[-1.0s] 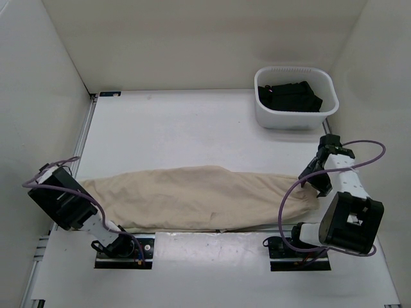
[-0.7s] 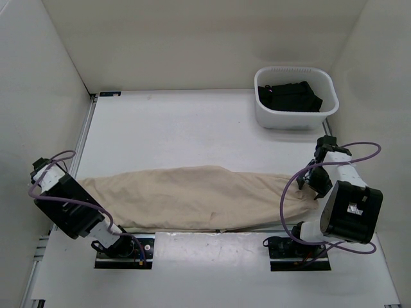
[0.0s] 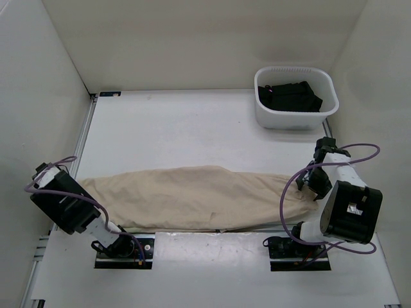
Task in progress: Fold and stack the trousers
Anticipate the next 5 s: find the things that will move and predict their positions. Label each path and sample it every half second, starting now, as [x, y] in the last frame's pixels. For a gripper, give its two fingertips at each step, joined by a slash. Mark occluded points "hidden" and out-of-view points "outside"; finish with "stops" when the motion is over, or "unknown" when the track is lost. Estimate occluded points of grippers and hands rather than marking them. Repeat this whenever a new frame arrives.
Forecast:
beige trousers: [191, 199] [191, 199] [191, 199] [191, 199] [193, 187] [196, 169] [194, 168] [198, 165] [191, 165] [168, 168] [168, 167]
robot's left gripper: [76, 223]/[76, 223] [59, 221]/[61, 219] [45, 216]/[64, 205] [83, 210]/[100, 208] [92, 187]/[107, 193] [97, 174]/[113, 178] [97, 174]/[114, 178] [98, 175]/[115, 178] [106, 175]/[123, 179] stops
robot's right gripper: [301, 189]/[315, 199] [302, 192]/[316, 201] [313, 170]/[328, 181] [288, 197]/[288, 197] [300, 184]/[300, 184] [299, 155]/[315, 170] [301, 165]/[313, 182] [306, 165]/[306, 165] [244, 120]/[246, 120] [174, 157]/[176, 156] [196, 153]/[217, 151]

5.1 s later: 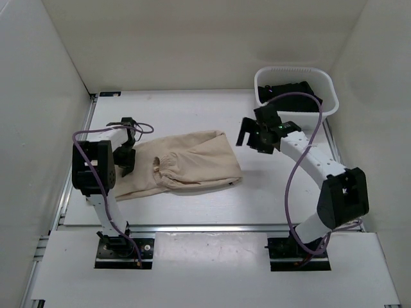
beige trousers: [168, 166] [170, 166] [216, 163] [255, 163] [259, 163] [252, 160] [237, 156] [216, 168] stops
robot's left gripper: [105, 172]/[122, 176] [93, 170]/[113, 172] [85, 174]/[105, 173] [86, 175]/[107, 173] [87, 176]/[108, 175] [88, 177]/[108, 176] [88, 180]/[109, 178] [88, 181]/[109, 179] [98, 161]/[118, 159] [100, 169]/[120, 167] [94, 167]/[116, 165]
robot's right gripper: [235, 145]/[255, 150] [230, 170]/[235, 172] [289, 155]/[289, 155] [221, 154]/[221, 154] [224, 152]/[224, 152] [230, 146]/[248, 148] [240, 154]/[252, 154] [210, 167]/[226, 162] [236, 161]/[236, 161] [245, 183]/[245, 183] [273, 146]/[297, 155]

